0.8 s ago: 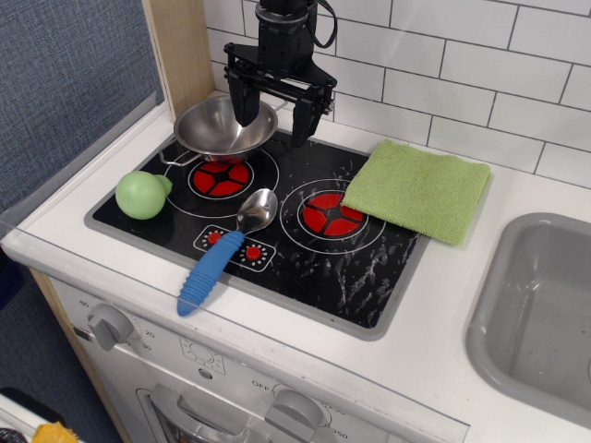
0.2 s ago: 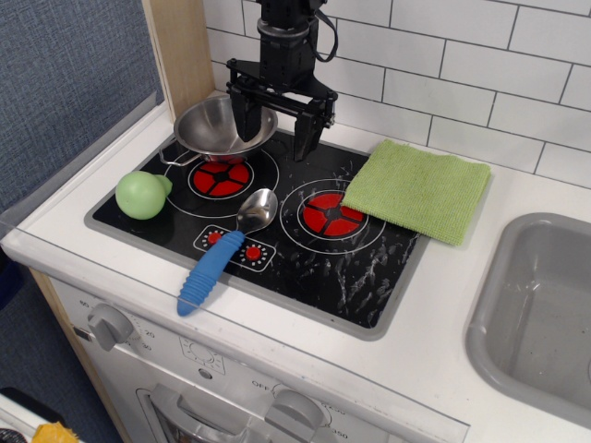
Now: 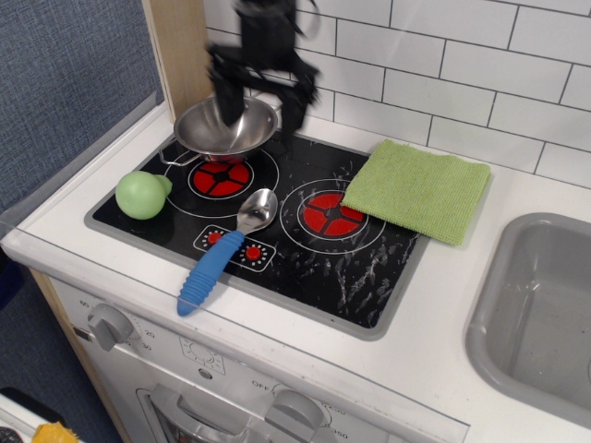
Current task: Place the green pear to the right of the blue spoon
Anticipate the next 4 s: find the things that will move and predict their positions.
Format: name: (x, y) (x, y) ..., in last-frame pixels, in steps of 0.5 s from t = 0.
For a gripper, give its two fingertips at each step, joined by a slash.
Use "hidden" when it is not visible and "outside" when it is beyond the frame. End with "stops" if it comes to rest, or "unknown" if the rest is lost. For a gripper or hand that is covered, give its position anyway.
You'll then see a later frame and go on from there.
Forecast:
green pear: (142, 195) (142, 195) (133, 188) (135, 191) (137, 190) (208, 213) (266, 233) (305, 248) (343, 263)
black robot gripper: (230, 125)/(286, 146) (142, 152)/(194, 174) (91, 185)/(141, 207) (98, 195)/(145, 214) (100, 197)/(146, 216) (176, 222)/(224, 243) (233, 233)/(285, 256) (260, 222)/(319, 249) (287, 211)/(353, 242)

